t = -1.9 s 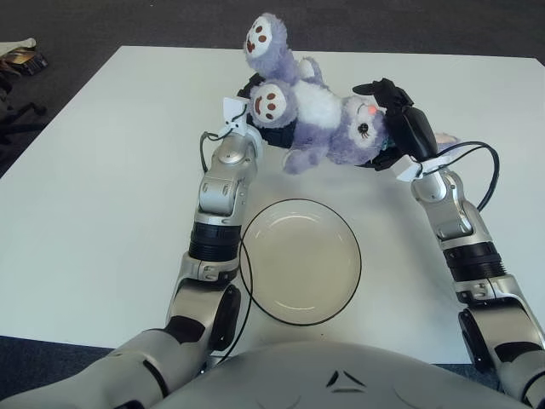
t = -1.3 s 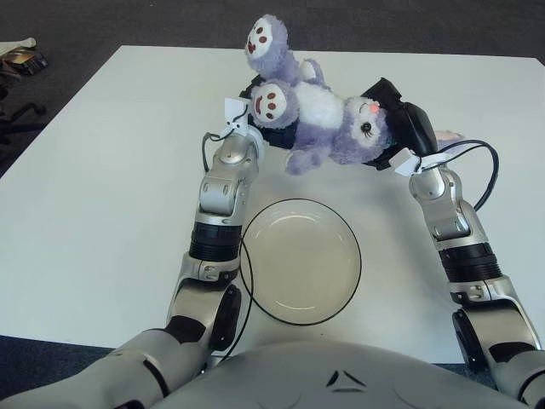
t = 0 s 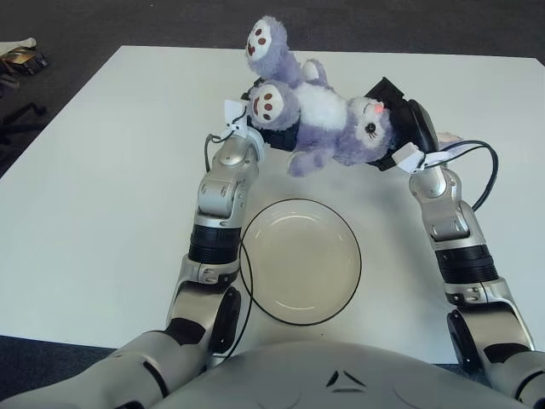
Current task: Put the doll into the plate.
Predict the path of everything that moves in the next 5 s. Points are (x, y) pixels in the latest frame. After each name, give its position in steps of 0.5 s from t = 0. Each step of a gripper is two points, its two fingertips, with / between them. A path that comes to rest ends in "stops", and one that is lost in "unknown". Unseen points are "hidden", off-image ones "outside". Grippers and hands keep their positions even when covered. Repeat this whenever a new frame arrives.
purple plush rabbit doll: (321, 116) (318, 118) (310, 124) (302, 127) (291, 125) (283, 135) (281, 157) (280, 159) (280, 157) (281, 150) (284, 150)
left gripper: (298, 124)/(276, 82) (295, 122)/(272, 84) (286, 124)/(263, 90) (277, 127)/(254, 94) (265, 125)/(243, 94) (255, 135)/(232, 103) (252, 159)/(232, 129) (250, 167)/(232, 134) (244, 169)/(232, 133) (239, 165)/(234, 125) (229, 168)/(236, 126)
right gripper: (364, 159)/(363, 107) (363, 163)/(361, 109) (363, 169)/(356, 112) (362, 174)/(352, 115) (359, 176)/(349, 116) (355, 185)/(344, 125) (360, 197)/(342, 138) (362, 198)/(342, 140) (364, 195)/(343, 136) (370, 189)/(346, 129) (376, 185)/(348, 128)

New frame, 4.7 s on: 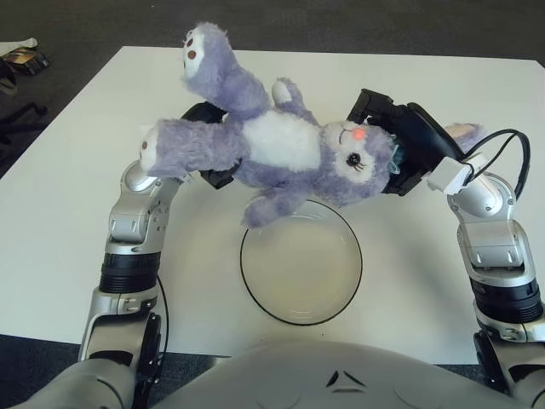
purple plush rabbit doll: (282, 147) (285, 152) (289, 161) (296, 176) (298, 173) (299, 173) (297, 192) (293, 222) (295, 220) (293, 216) (290, 212)
left gripper: (238, 162)/(234, 122) (222, 173)/(238, 128) (210, 181)/(243, 134) (206, 174)/(251, 133) (197, 156)/(254, 108) (194, 142)/(252, 72) (191, 115)/(235, 47) (189, 78)/(209, 31) (189, 65)/(186, 13) (192, 58)/(190, 10) (195, 48)/(191, 5)
right gripper: (374, 187)/(347, 127) (378, 185)/(348, 129) (383, 183)/(349, 131) (387, 184)/(350, 133) (390, 184)/(352, 132) (392, 185)/(353, 132) (391, 196)/(349, 146) (389, 214)/(342, 169) (392, 219)/(345, 172) (387, 215)/(344, 168) (382, 219)/(334, 161)

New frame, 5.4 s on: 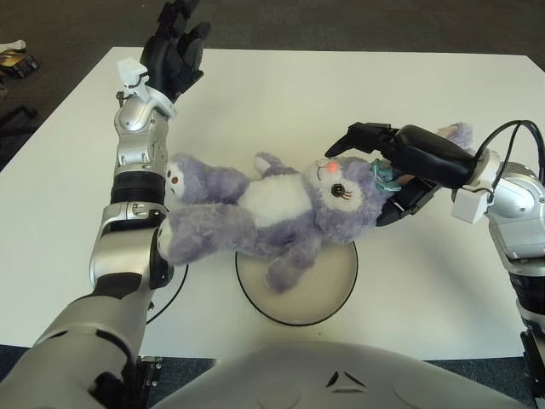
purple plush rabbit doll: (287, 210) (301, 193) (322, 167) (323, 158) (324, 153) stops
left gripper: (198, 41)/(192, 0) (200, 43)/(204, 4) (200, 42)/(209, 7) (198, 45)/(209, 13) (196, 49)/(209, 21) (199, 52)/(213, 22) (206, 58)/(220, 24) (215, 69)/(229, 30) (220, 74)/(235, 33) stops
right gripper: (377, 223)/(326, 155) (375, 224)/(322, 154) (391, 230)/(324, 158) (407, 217)/(343, 145) (421, 202)/(361, 131) (405, 185)/(359, 116) (384, 170)/(354, 104) (375, 167)/(348, 106) (368, 165)/(341, 109) (361, 162)/(337, 113) (356, 160)/(335, 117)

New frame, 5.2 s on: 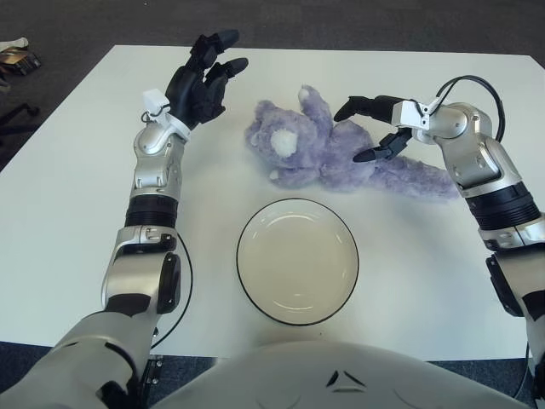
purple plush rabbit doll: (325, 152) (324, 153) (323, 153) (322, 156) (321, 159) (320, 162) (324, 168) (326, 169) (326, 164) (316, 151) (298, 132)
left gripper: (223, 77)/(238, 34) (223, 78)/(238, 35) (223, 79)/(238, 36) (223, 78)/(237, 35) (222, 76)/(236, 35) (221, 75)/(235, 34) (220, 77)/(233, 35) (221, 75)/(232, 32) (221, 78)/(233, 36) (221, 86)/(232, 51) (221, 83)/(231, 52)
right gripper: (353, 159)/(335, 119) (348, 163)/(333, 124) (342, 167)/(330, 130) (345, 172)/(332, 131) (347, 177)/(333, 132) (350, 182)/(334, 134) (353, 189)/(333, 141) (358, 187)/(339, 143) (355, 183)/(341, 143) (351, 182)/(341, 140) (347, 173)/(341, 127)

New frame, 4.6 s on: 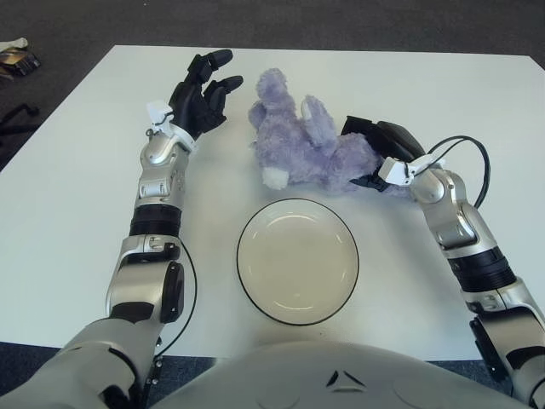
purple plush rabbit doll: (313, 148) (294, 128) (286, 125) (276, 139) (276, 186) (284, 220) (287, 234) (288, 238) (287, 240) stops
left gripper: (221, 88)/(232, 54) (221, 82)/(231, 52) (217, 84)/(230, 54) (216, 84)/(230, 53) (220, 79)/(232, 51) (222, 76)/(234, 50) stops
right gripper: (350, 181)/(341, 139) (346, 171)/(341, 124) (353, 170)/(342, 122) (358, 175)/(333, 128) (361, 187)/(326, 153) (365, 197)/(324, 173) (366, 204)/(323, 185) (366, 208)/(321, 190) (368, 210)/(319, 191) (370, 219)/(315, 194) (371, 223)/(309, 190)

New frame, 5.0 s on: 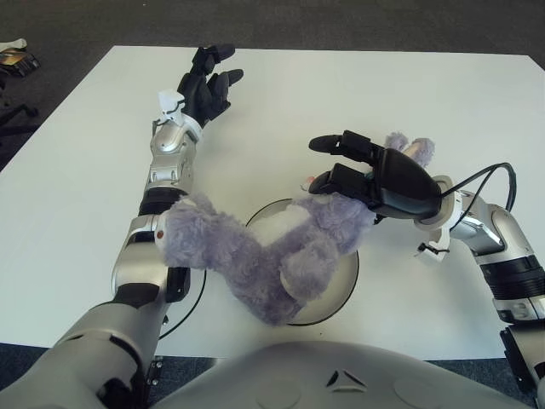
right gripper: (371, 223)/(309, 190) (372, 224)/(310, 190) (366, 223)/(312, 184) (365, 225)/(309, 177) (363, 227)/(306, 171) (372, 227)/(314, 167) (384, 226)/(325, 165) (396, 223)/(335, 162) (407, 215)/(348, 157) (419, 206)/(360, 153) (413, 184)/(376, 125)

